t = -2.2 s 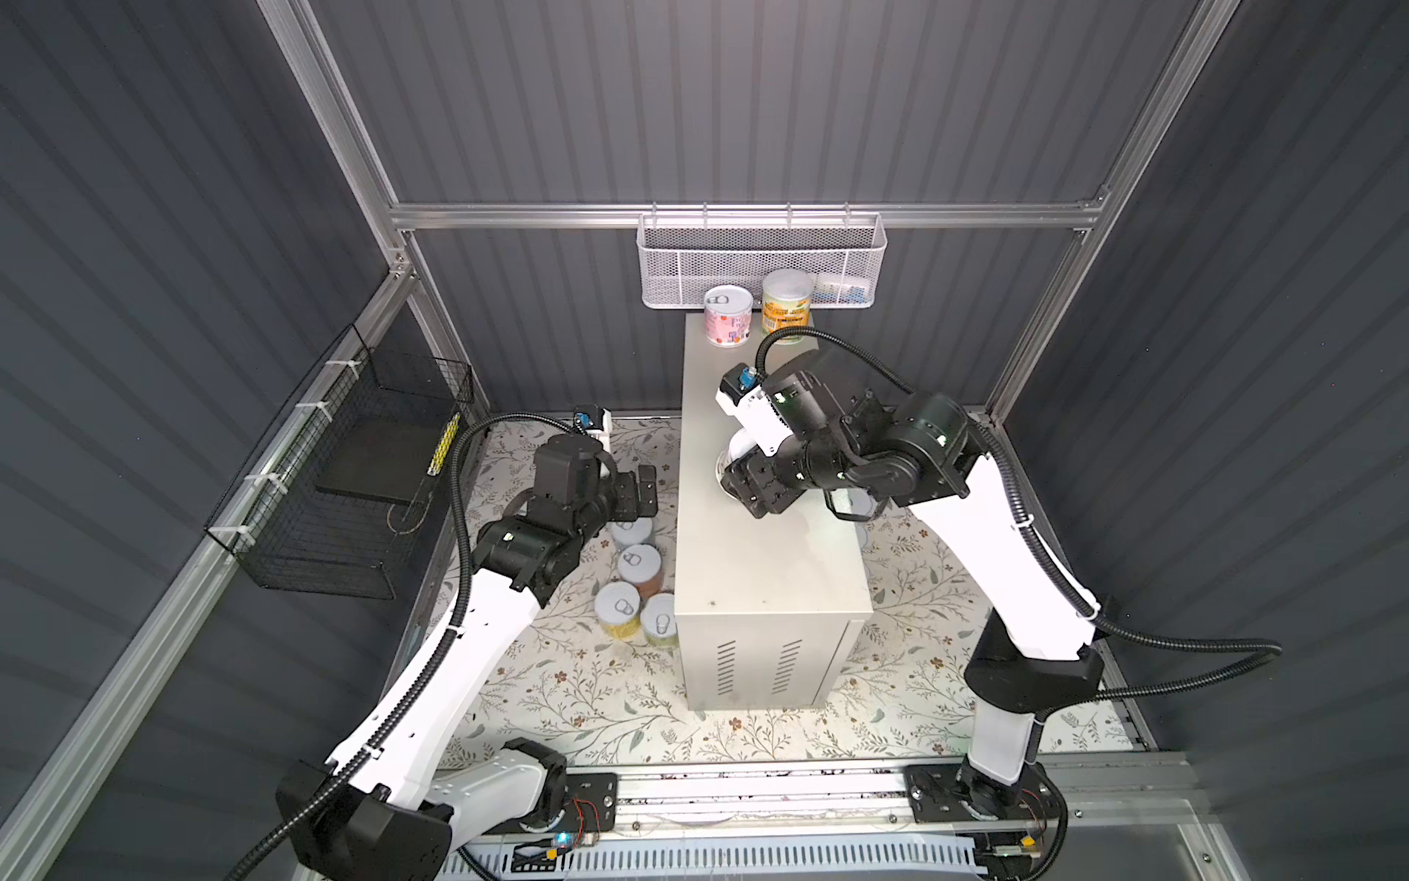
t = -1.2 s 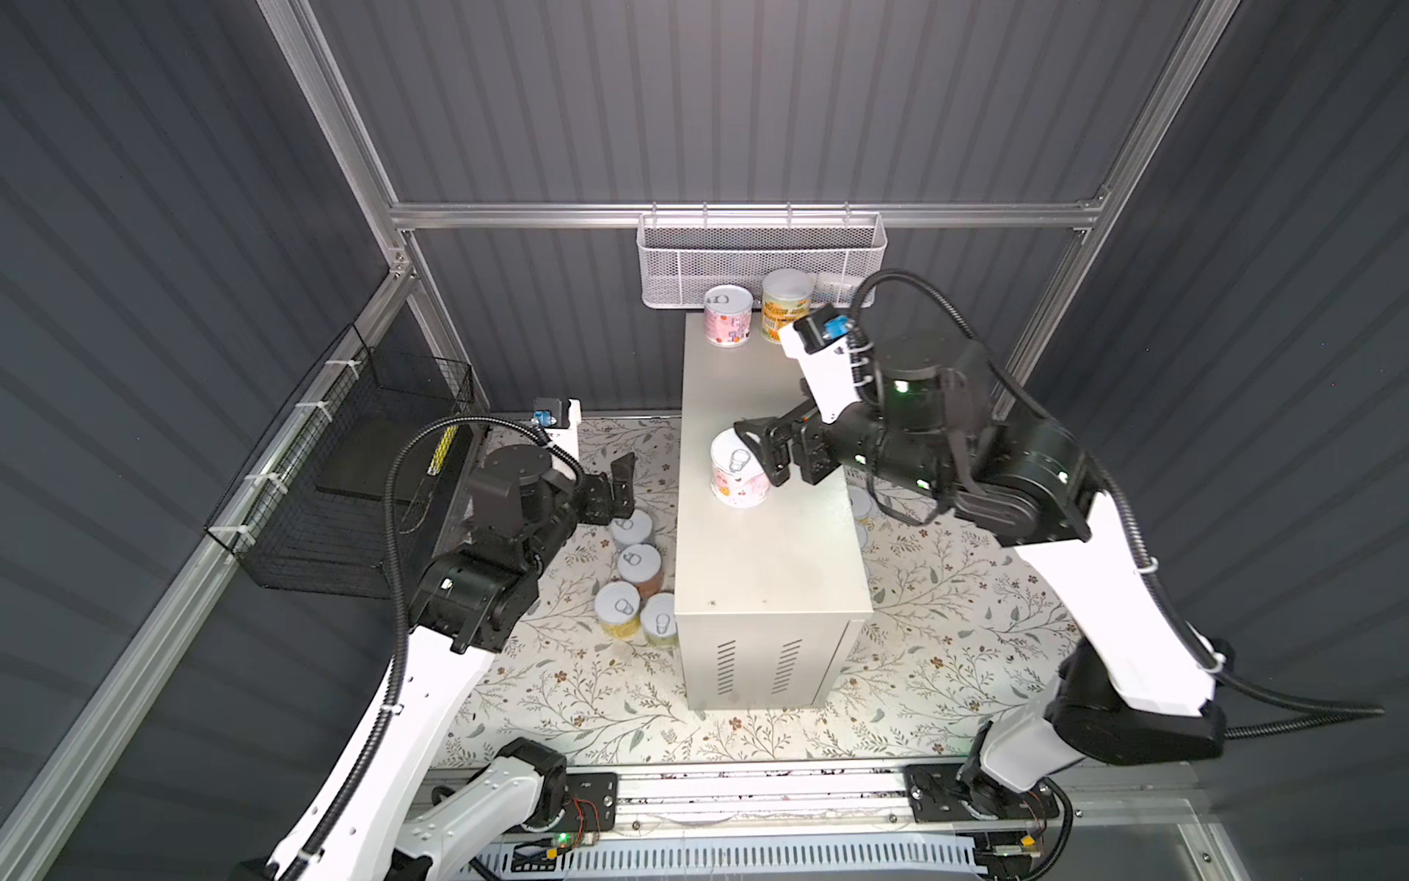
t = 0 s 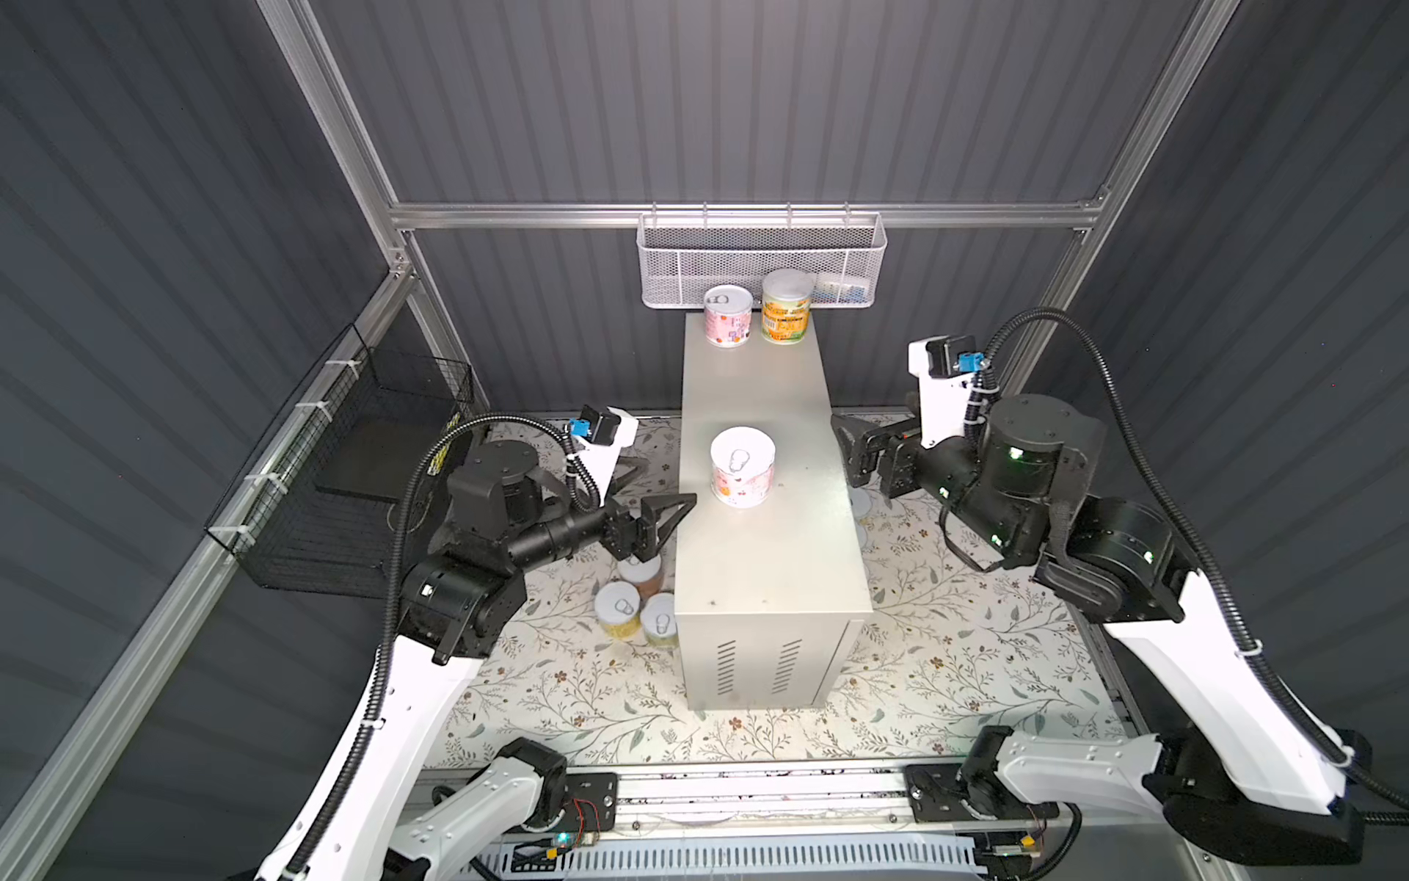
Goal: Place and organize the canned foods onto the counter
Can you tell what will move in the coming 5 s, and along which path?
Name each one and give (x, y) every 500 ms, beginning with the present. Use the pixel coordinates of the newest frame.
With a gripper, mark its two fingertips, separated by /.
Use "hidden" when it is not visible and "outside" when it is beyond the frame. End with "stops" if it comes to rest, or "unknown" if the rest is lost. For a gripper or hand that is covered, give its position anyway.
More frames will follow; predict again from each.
pink-labelled can: (742, 467) (742, 467) (742, 467) (752, 447) (760, 417) (760, 379) (755, 372) (740, 356) (733, 347) stops
robot's left gripper: (651, 465)/(696, 499) (687, 469)/(731, 504) (709, 458)/(749, 490) (718, 437)/(753, 461) (717, 422)/(759, 445) (701, 382)/(746, 399) (667, 371)/(713, 383) (622, 373)/(670, 380) stops
robot's right gripper: (833, 419)/(905, 397) (853, 428)/(923, 415) (862, 430)/(929, 420) (870, 432)/(937, 424) (832, 436)/(887, 425) (788, 417)/(822, 406) (757, 384)/(783, 378) (735, 364)/(758, 359) stops

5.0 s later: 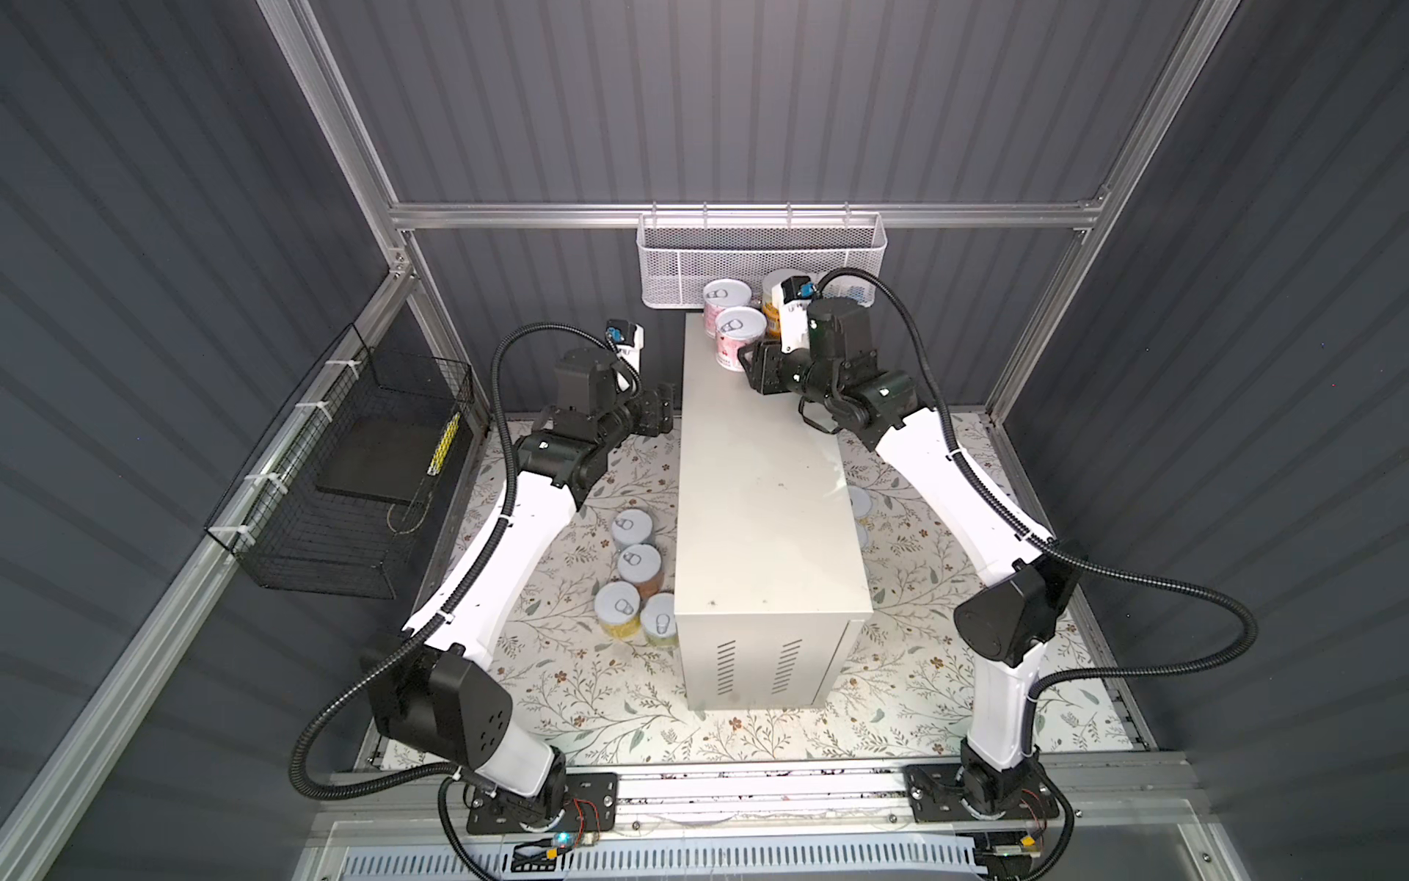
yellow-labelled can: (619, 610) (619, 610) (619, 610) (619, 610) (619, 610) (619, 610) (619, 610) (619, 610) (620, 594) (626, 474) (661, 380)
robot's left gripper: (626, 382)/(672, 388) (626, 380)/(672, 386) (626, 380)/(672, 386) (601, 429)/(657, 433) (582, 553)/(641, 552) (583, 595)/(641, 587) (587, 600)/(641, 591) (591, 607)/(639, 595) (592, 607)/(633, 598) (578, 482)/(625, 477) (634, 349)/(684, 358)
robot's right gripper: (736, 353)/(762, 351) (726, 353)/(749, 351) (717, 355)/(741, 354) (767, 363)/(814, 356) (861, 429)/(919, 427) (858, 472)/(915, 473) (858, 475)/(917, 476) (857, 477)/(915, 478) (860, 478)/(919, 480) (876, 473)/(935, 476) (893, 476)/(952, 479)

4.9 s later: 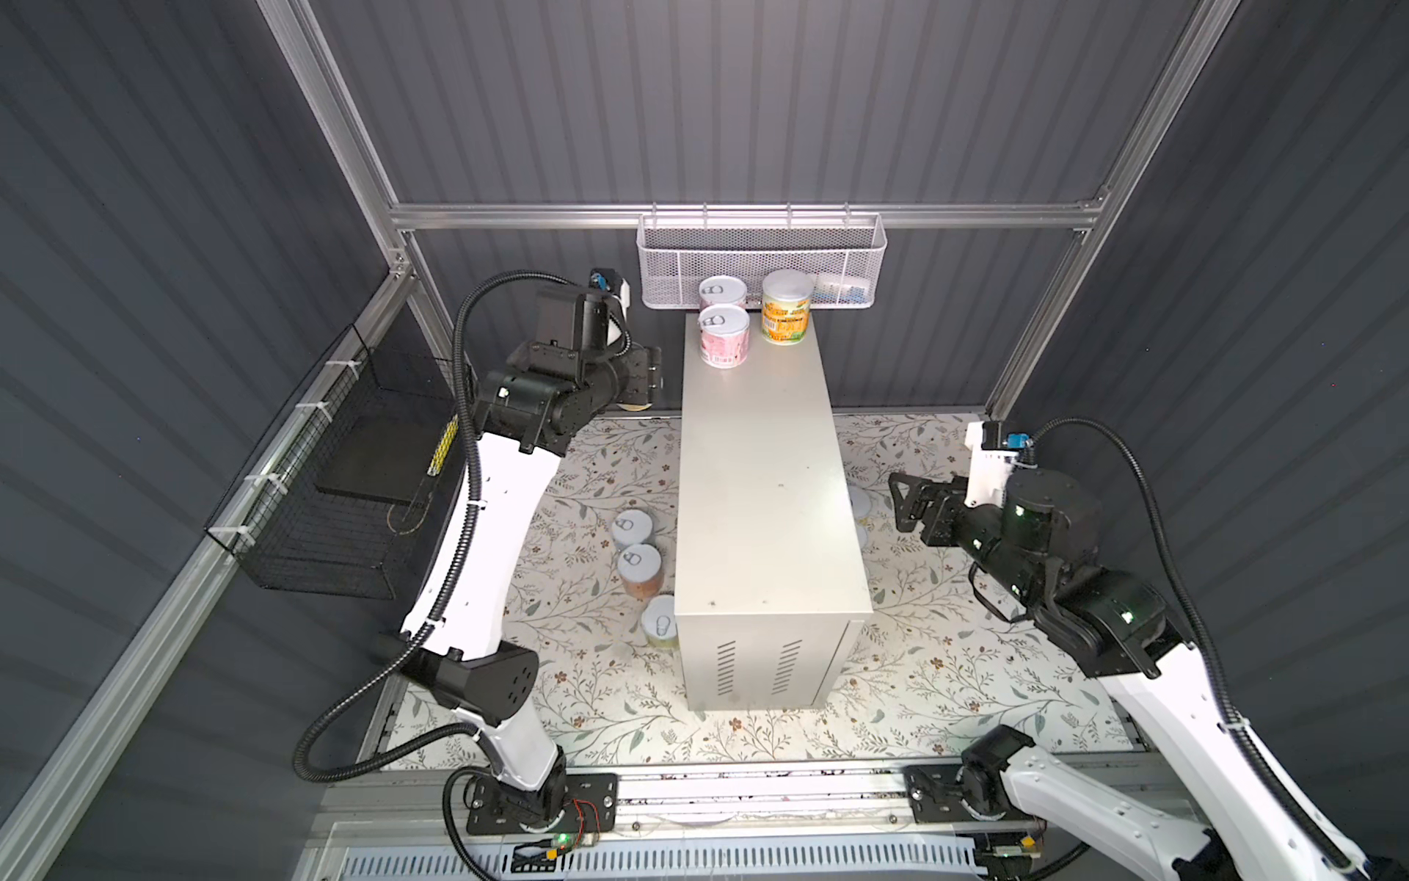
yellow-labelled can: (632, 379) (733, 389) (761, 401) (755, 403) (755, 403) (755, 403) (760, 396) (772, 377) (780, 351) (782, 341) (783, 338)
robot's left gripper: (610, 360)/(661, 364) (714, 370)/(759, 388) (741, 374)/(785, 394) (732, 346)/(793, 371) (587, 382)/(657, 386) (567, 490)/(626, 481) (581, 495)/(636, 486) stops
robot's right gripper: (892, 476)/(951, 479) (900, 471)/(960, 474) (896, 459)/(955, 461) (853, 432)/(904, 431) (772, 423)/(819, 410) (744, 410)/(793, 395) (733, 409)/(779, 396) (754, 392)/(799, 382) (757, 358)/(802, 350) (758, 346)/(801, 340) (756, 346)/(807, 339)

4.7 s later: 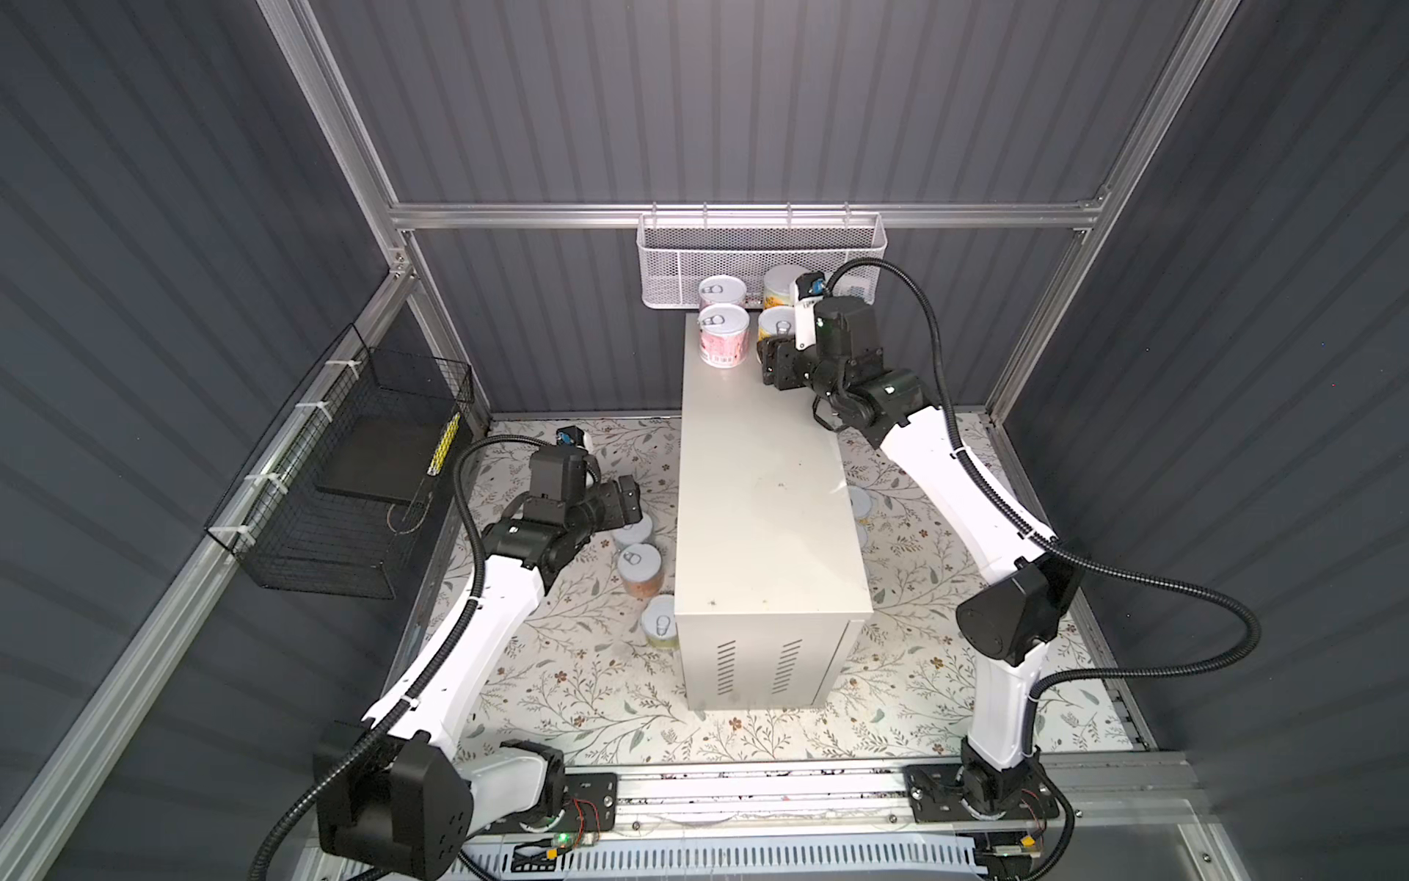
robot's left gripper: (584, 498)/(636, 489) (584, 499)/(637, 489) (585, 501)/(637, 492) (611, 553)/(668, 552) (607, 606)/(663, 601) (623, 631)/(677, 627) (625, 646)/(679, 643) (632, 630)/(683, 625) (629, 618)/(677, 613) (623, 617)/(664, 611) (608, 600)/(652, 593)
robot's right gripper: (759, 346)/(802, 340) (753, 348)/(810, 340) (779, 356)/(841, 344) (913, 437)/(983, 438) (891, 471)/(960, 474) (882, 502)/(946, 509) (877, 495)/(940, 503) (875, 489)/(937, 497) (866, 489)/(926, 497) (854, 491)/(913, 497) (854, 490)/(913, 496)

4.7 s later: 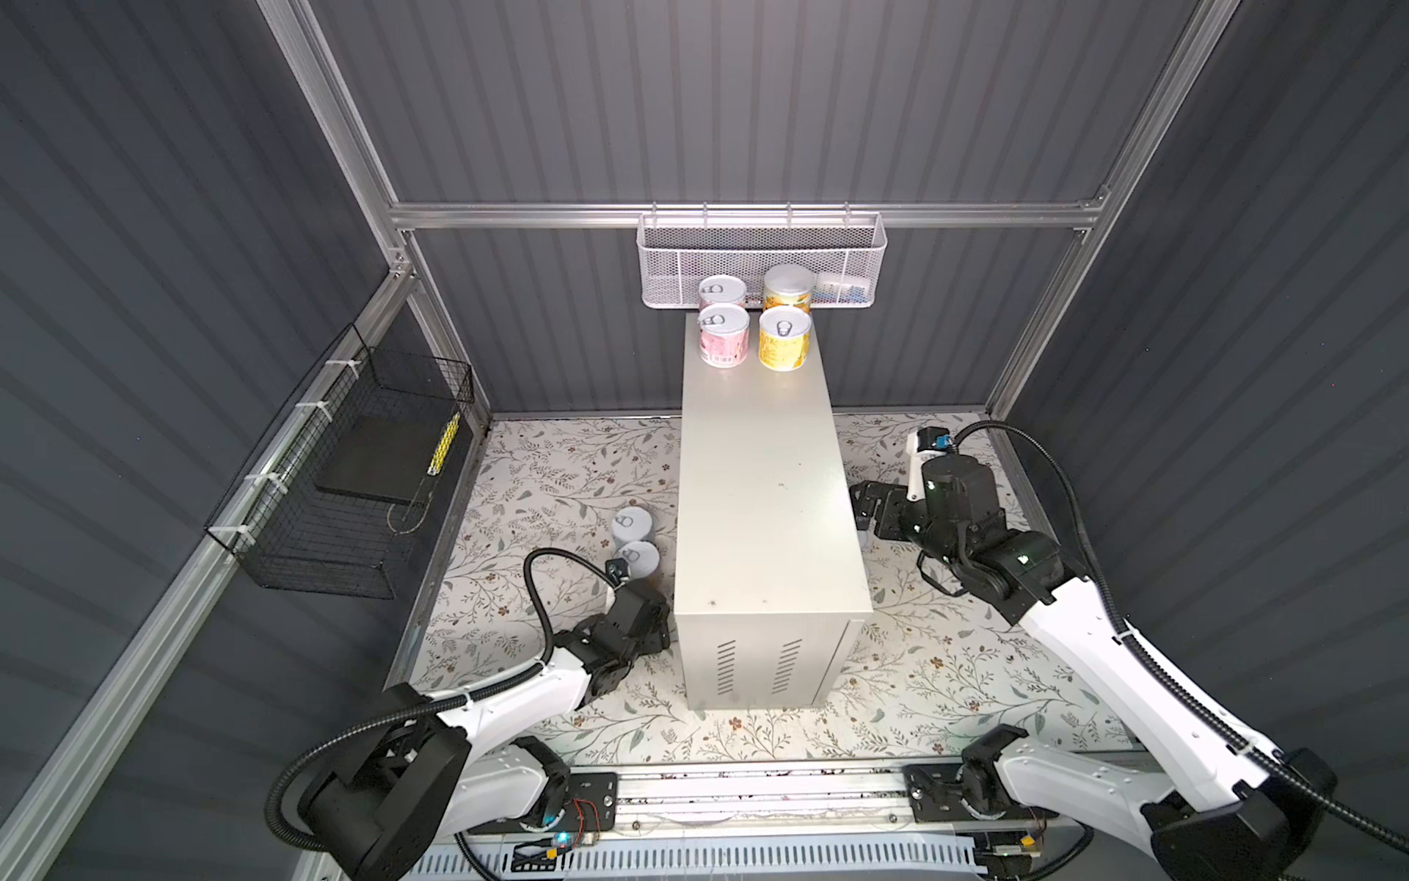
green-labelled can: hidden hidden hidden (672, 377) (726, 378) stops
robot's left gripper: (617, 621)/(658, 615) (593, 566)/(641, 558) (571, 439)/(626, 437) (650, 384)/(700, 390) (696, 378)/(745, 389) (699, 370)/(749, 380) (699, 376)/(747, 386) (701, 377)/(752, 388) (686, 383)/(747, 396) stops
robot's right gripper: (851, 490)/(909, 497) (873, 485)/(934, 492) (904, 476)/(969, 487) (916, 474)/(982, 486) (917, 474)/(982, 485) (912, 472)/(977, 483) (910, 470)/(975, 481) (910, 469)/(975, 481) (904, 472)/(967, 483) (897, 472)/(958, 482) (894, 471)/(955, 482)

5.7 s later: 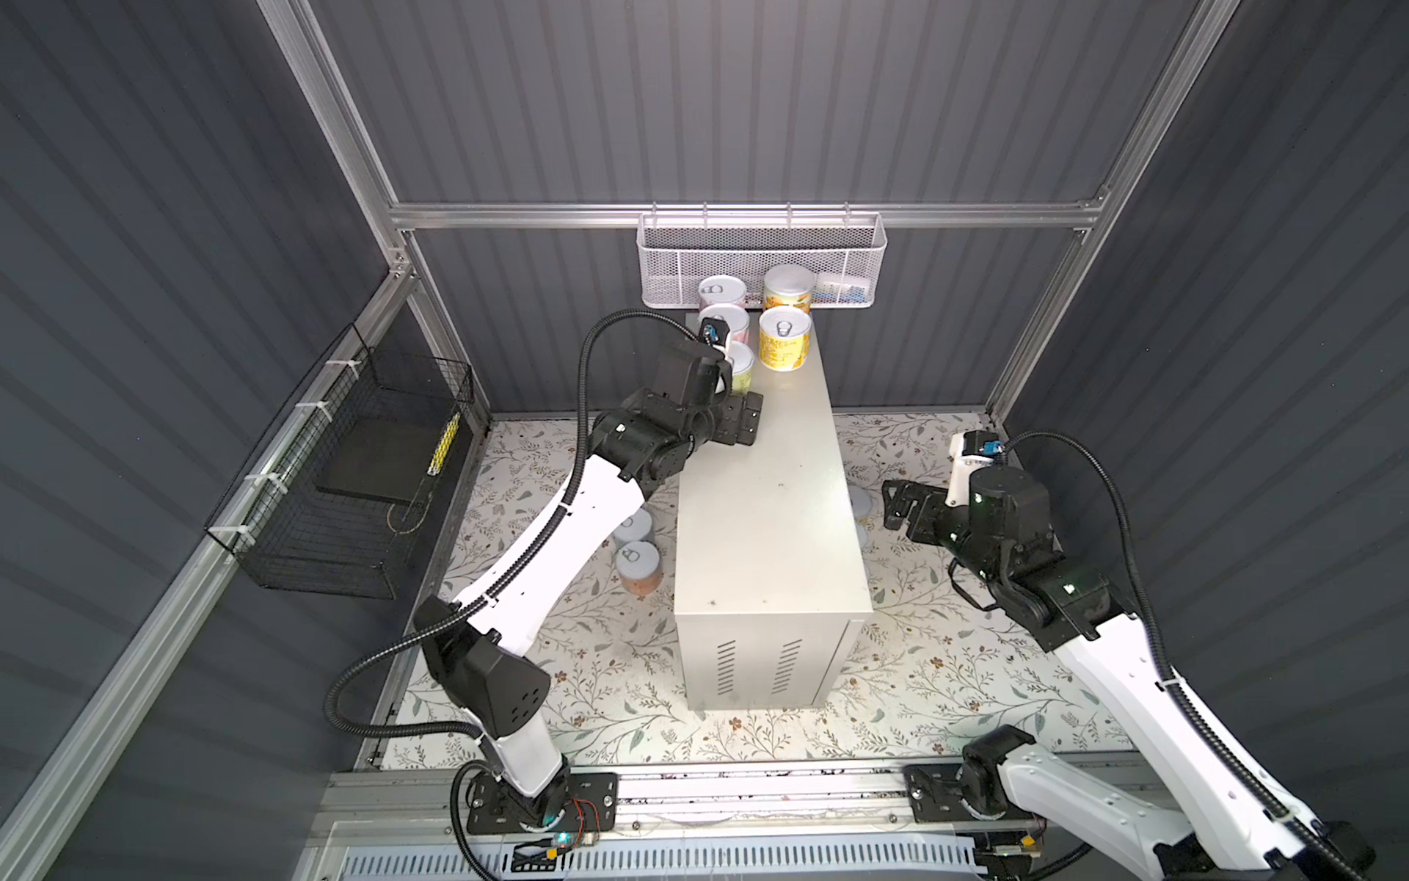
dark can with silver lid: hidden hidden hidden hidden hidden hidden hidden hidden (916, 515) (913, 456) (872, 427)
robot's left gripper: (689, 387)/(751, 401) (628, 408)/(698, 422) (562, 520)/(621, 508) (583, 530)/(638, 516) (587, 528)/(641, 515) (587, 526)/(641, 514) (588, 522)/(642, 509) (587, 520)/(642, 509) (586, 507)/(642, 496) stops
robot's right gripper: (885, 485)/(944, 495) (886, 506)/(945, 518) (870, 536)/(926, 551) (840, 561)/(892, 575) (826, 563)/(876, 577) (824, 572)/(869, 582) (834, 572)/(872, 579) (849, 574)/(890, 580) (898, 511)/(946, 514) (878, 463)/(927, 459) (809, 413)/(856, 401)

